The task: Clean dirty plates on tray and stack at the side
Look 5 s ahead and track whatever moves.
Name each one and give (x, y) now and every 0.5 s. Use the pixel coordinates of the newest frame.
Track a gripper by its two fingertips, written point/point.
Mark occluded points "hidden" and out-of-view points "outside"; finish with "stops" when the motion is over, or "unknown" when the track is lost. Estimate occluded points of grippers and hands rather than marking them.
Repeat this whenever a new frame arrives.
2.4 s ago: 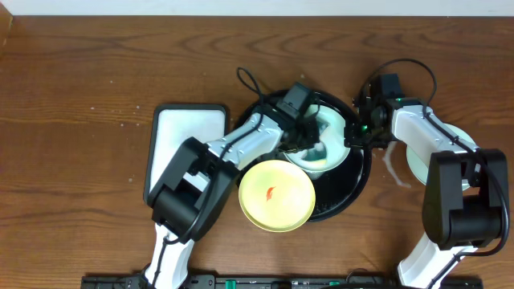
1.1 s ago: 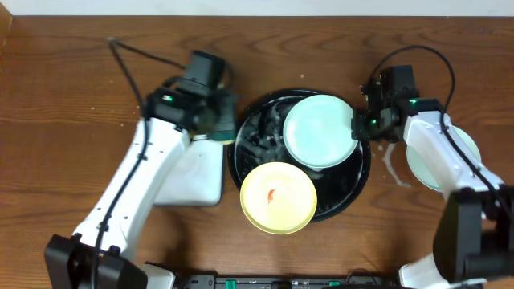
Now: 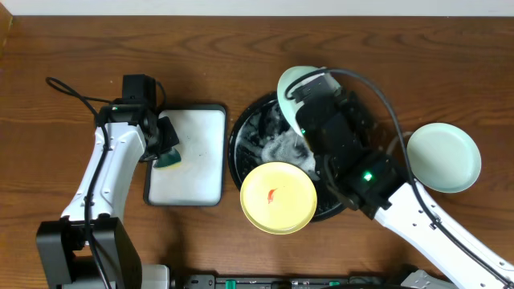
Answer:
pale green plate: (306, 102) (312, 104) (315, 106) (316, 107) (316, 107) (319, 106) (322, 109) (325, 113) (376, 112) (458, 151) (453, 153)
robot's right gripper: (340, 92)/(340, 92) (338, 96)/(338, 96) (336, 98)/(336, 98) (336, 98)/(336, 98) (337, 98)/(337, 98) (339, 97)/(339, 97) (339, 97)/(339, 97) (355, 111)/(355, 111) (421, 122)/(421, 122) (491, 181)/(491, 181) (461, 150)/(473, 168)

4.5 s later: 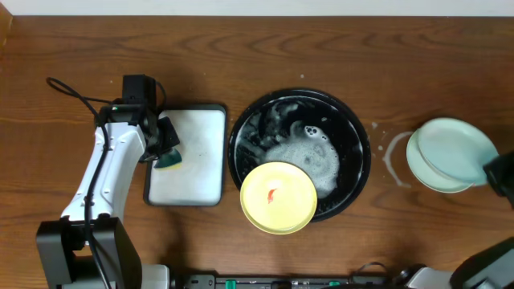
green and yellow sponge: (167, 151) (167, 151) (167, 151) (167, 151) (167, 151) (167, 151) (171, 151) (174, 150) (178, 151) (180, 152) (185, 155)
pale green plate: (458, 151) (453, 153) (449, 155) stops
yellow plate: (278, 197) (278, 197) (278, 197) (277, 197) (275, 194) (272, 192) (284, 178) (296, 164) (300, 159) stops
robot's left gripper: (160, 148)/(162, 147) (160, 148)/(162, 147) (160, 148)/(162, 147) (160, 148)/(162, 147) (160, 148)/(162, 147) (160, 148)/(162, 147) (160, 148)/(162, 148) (165, 147)/(167, 146) (170, 145)/(172, 144) (171, 145)/(173, 144) (181, 157)/(183, 157)
robot's right gripper: (491, 181)/(491, 181) (461, 150)/(473, 168) (340, 152)/(357, 153) (303, 204)/(316, 201) (301, 205)/(318, 201) (304, 207)/(306, 207) (326, 161)/(326, 161) (324, 153)/(339, 151) (331, 156)/(340, 156) (333, 156)/(333, 156) (334, 156)/(334, 156)

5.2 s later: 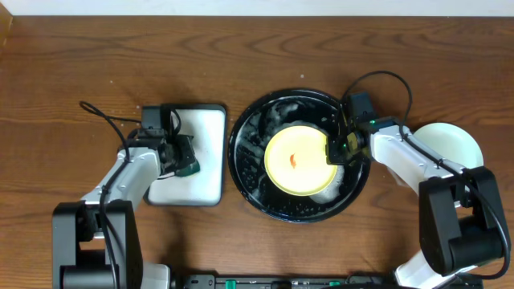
green and yellow sponge: (187, 157) (205, 149) (255, 135) (295, 151) (290, 151) (297, 154) (299, 160) (288, 145) (299, 138) (307, 148) (292, 144)
yellow plate: (300, 161) (300, 160) (300, 159) (300, 158) (300, 158) (300, 157) (300, 157) (301, 150) stops
round black tray: (300, 155) (300, 155) (300, 155) (300, 155) (300, 154) (300, 153) (300, 153) (302, 147) stops
robot's left gripper: (183, 159)/(185, 158) (187, 143)/(189, 142) (265, 128)/(267, 128) (300, 156)/(302, 156) (276, 148)/(278, 148) (301, 147)/(303, 147) (298, 166)/(300, 166) (279, 142)/(281, 141) (293, 131)/(295, 131) (313, 151)/(315, 151) (276, 142)/(278, 141)

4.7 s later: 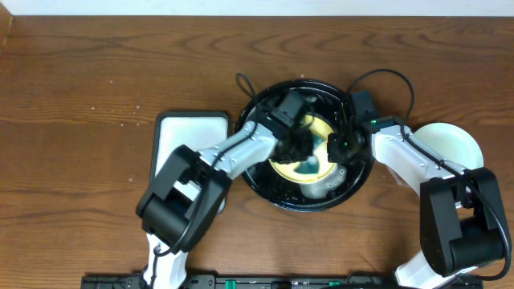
green and yellow sponge: (309, 154) (280, 138) (259, 124) (228, 128) (197, 154) (194, 161) stops
yellow plate: (303, 149) (300, 147) (301, 154) (301, 158) (303, 154) (310, 144) (318, 133) (315, 139) (317, 138) (321, 136) (321, 136)
robot's left gripper: (303, 155)/(305, 155) (276, 139)/(278, 138) (270, 110)/(272, 109) (209, 127)/(212, 127) (186, 155)/(203, 151) (180, 156)/(208, 149) stops
robot's right gripper: (336, 154)/(336, 154) (334, 154)/(334, 154) (335, 156)/(335, 156) (334, 155)/(334, 155) (338, 158)/(338, 158) (343, 131)/(343, 131) (346, 120)/(346, 120) (330, 125)/(330, 125) (332, 123)/(332, 123) stops

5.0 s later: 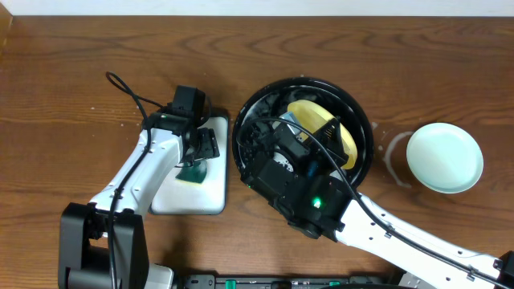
yellow plate: (321, 136) (320, 136) (338, 131) (356, 125) (398, 131) (421, 144) (444, 157) stops
robot's right gripper: (334, 122)/(334, 122) (332, 123)/(332, 123) (338, 121)/(338, 121) (396, 123)/(396, 123) (477, 154)/(477, 154) (475, 161)/(484, 174) (415, 140)/(434, 147) (356, 167)/(392, 160) (369, 171)/(416, 145) (363, 192)/(407, 173) (357, 182)/(400, 165)

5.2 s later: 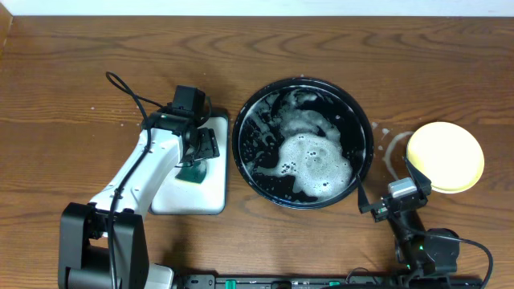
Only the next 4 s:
robot's left gripper: (179, 156)/(209, 149) (179, 156)/(209, 149) (180, 155)/(210, 149) (172, 131)/(205, 125) (128, 162)/(161, 151) (139, 168)/(169, 159) stops

